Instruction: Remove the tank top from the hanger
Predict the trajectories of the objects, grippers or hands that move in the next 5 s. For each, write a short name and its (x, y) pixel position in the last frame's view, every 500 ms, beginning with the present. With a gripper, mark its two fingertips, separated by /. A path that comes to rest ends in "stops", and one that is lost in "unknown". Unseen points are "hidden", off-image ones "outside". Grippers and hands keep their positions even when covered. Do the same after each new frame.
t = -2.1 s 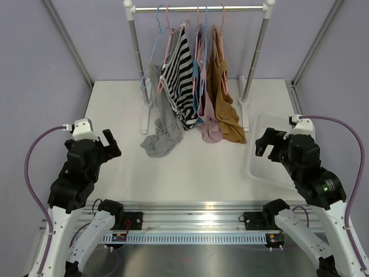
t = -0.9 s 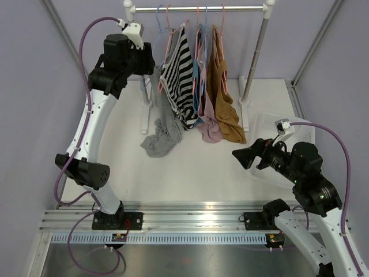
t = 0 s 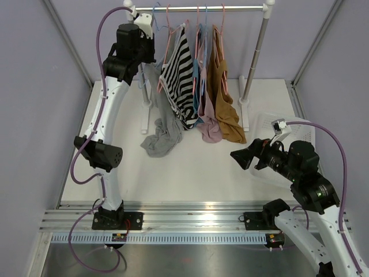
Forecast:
gray tank top: (162, 113) (155, 99) (140, 127) (154, 154) (157, 154) (160, 155) (166, 153) (168, 150) (165, 152) (182, 162) (188, 163)
light blue wire hanger: (157, 50) (135, 47) (110, 101) (149, 159) (150, 162) (150, 161) (161, 144) (160, 81) (115, 71) (102, 78) (131, 99)
robot's left gripper: (153, 50)/(153, 50) (133, 43)/(133, 43) (108, 101)/(108, 101) (143, 163)/(143, 163) (149, 165)/(149, 165) (148, 164)/(148, 164) (150, 157)/(150, 157) (148, 99)/(148, 99) (123, 96)/(124, 96) (105, 91)/(105, 91) (133, 104)/(133, 104)
robot's right gripper: (231, 152)/(247, 149) (230, 150)/(246, 146) (228, 139)/(241, 135) (198, 157)/(207, 155) (177, 148)/(187, 145) (203, 137)/(203, 137) (217, 129)/(217, 129) (206, 150)/(206, 150) (205, 155)/(205, 155) (221, 153)/(221, 153) (204, 167)/(218, 158)

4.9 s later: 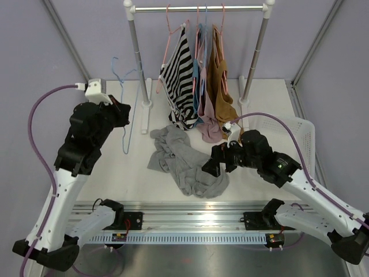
gray tank top: (188, 163) (188, 163) (188, 163) (188, 163) (188, 163) (195, 159) (250, 142) (272, 153) (273, 159) stops
light blue wire hanger: (129, 102) (145, 78) (148, 49) (153, 50) (156, 49) stops
robot's left gripper: (129, 106)/(129, 106) (147, 77)/(147, 77) (149, 45)/(149, 45) (145, 51)/(159, 50) (109, 68)/(135, 64) (106, 125)/(128, 120) (107, 126)/(130, 123) (105, 96)/(129, 96) (132, 83)/(157, 86) (149, 63)/(172, 68) (158, 57)/(173, 61)
robot's right gripper: (203, 168)/(217, 159) (209, 164)/(223, 155) (207, 165)/(221, 156) (191, 171)/(206, 163) (187, 172)/(203, 165) (197, 160)/(197, 160) (257, 115)/(257, 115) (287, 126)/(287, 126) (271, 119)/(295, 125) (243, 132)/(260, 132) (235, 149)/(249, 145)

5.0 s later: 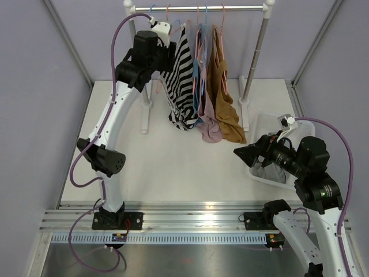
black and white striped tank top: (180, 85) (180, 85) (180, 85) (173, 84) (166, 116) (158, 152) (159, 155) (160, 155) (162, 154) (167, 158) (181, 171)
pink wire hanger: (172, 50) (172, 50) (172, 50) (161, 44) (153, 87) (145, 148) (147, 163) (147, 163) (148, 162) (158, 140) (163, 92)
robot's left gripper: (158, 57)/(172, 61) (162, 55)/(167, 56) (168, 51)/(168, 51) (158, 38)/(158, 38) (149, 96)/(149, 96) (141, 152)/(141, 152) (145, 162)/(145, 162) (144, 162)/(145, 162) (142, 165)/(142, 165) (144, 150)/(144, 150) (155, 105)/(155, 105)
robot's right gripper: (235, 149)/(248, 145) (233, 151)/(245, 147) (233, 151)/(244, 148) (234, 152)/(245, 147) (230, 142)/(238, 135) (197, 155)/(204, 150) (170, 144)/(183, 139) (178, 137)/(178, 137) (192, 130)/(192, 130) (187, 140)/(187, 140) (191, 154)/(191, 154)

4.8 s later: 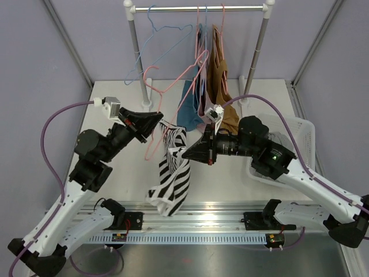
black and white striped tank top: (172, 172) (189, 170) (190, 171) (190, 171) (190, 171) (190, 171) (190, 171) (189, 171) (215, 157) (257, 153) (269, 155)
pink wire hanger: (172, 101) (157, 82) (165, 77) (166, 56) (168, 45) (170, 48) stops
robot's left gripper: (161, 113)/(161, 113) (145, 99)/(146, 99) (163, 83)/(163, 83) (166, 43)/(166, 43) (167, 45)/(167, 45) (166, 50)/(168, 50) (146, 62)/(167, 59) (124, 110)/(145, 109) (114, 143)/(136, 143) (107, 146)/(130, 144) (103, 138)/(126, 136)
robot's right gripper: (183, 154)/(183, 154) (192, 159)/(197, 156) (199, 157)/(217, 149) (205, 160)/(223, 152) (206, 162)/(224, 154) (200, 168)/(218, 159) (194, 170)/(211, 161) (194, 179)/(199, 176) (208, 155)/(208, 155) (272, 125)/(272, 125) (260, 148)/(269, 150)

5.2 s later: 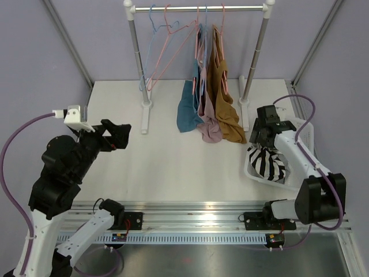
teal blue tank top: (192, 97) (192, 97) (192, 97) (192, 97) (192, 94) (191, 92) (186, 86) (170, 94) (155, 139) (158, 167) (160, 167)
pink wire hanger: (197, 51) (197, 51) (197, 51) (196, 51) (195, 51) (193, 50) (185, 48) (163, 62) (147, 117) (152, 165) (151, 167)
robot's left gripper: (108, 125)/(130, 125) (140, 83)/(163, 84) (181, 53)/(201, 56) (183, 48)/(195, 49) (189, 49)/(196, 50) (194, 47)/(194, 47) (184, 40)/(184, 40) (161, 42)/(161, 42) (138, 123)/(138, 123) (149, 160)/(149, 160) (150, 162)/(150, 162)
robot's right gripper: (258, 142)/(278, 148) (263, 125)/(285, 131) (251, 149)/(267, 146) (254, 160)/(270, 154) (252, 163)/(268, 156) (251, 165)/(266, 158) (252, 166)/(267, 158) (253, 161)/(270, 152) (231, 140)/(237, 134) (190, 151)/(201, 146) (189, 143)/(189, 143)

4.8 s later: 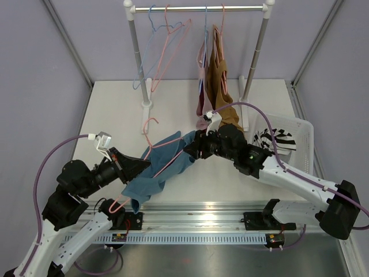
teal blue tank top: (160, 167) (161, 166) (157, 166) (182, 176) (190, 179) (190, 179) (190, 179) (190, 179) (190, 179) (190, 179) (242, 140)
pink wire hanger: (152, 166) (150, 169) (155, 138) (170, 99) (159, 100) (171, 61) (178, 48) (181, 51) stops
robot's left gripper: (150, 161)/(150, 161) (146, 164)/(146, 165) (145, 145)/(145, 145) (161, 109)/(161, 109) (157, 99)/(157, 99) (172, 56)/(172, 56) (178, 44)/(178, 44) (176, 49)/(186, 48) (155, 70)/(176, 71) (120, 124)/(140, 125) (111, 145)/(133, 146)
robot's right gripper: (185, 148)/(191, 145) (203, 136)/(203, 136) (189, 149)/(189, 149) (204, 158)/(204, 158) (202, 172)/(213, 161) (216, 171)/(228, 158) (217, 171)/(230, 159) (204, 171)/(218, 163) (196, 179)/(213, 173) (205, 174)/(205, 174) (246, 124)/(247, 124)

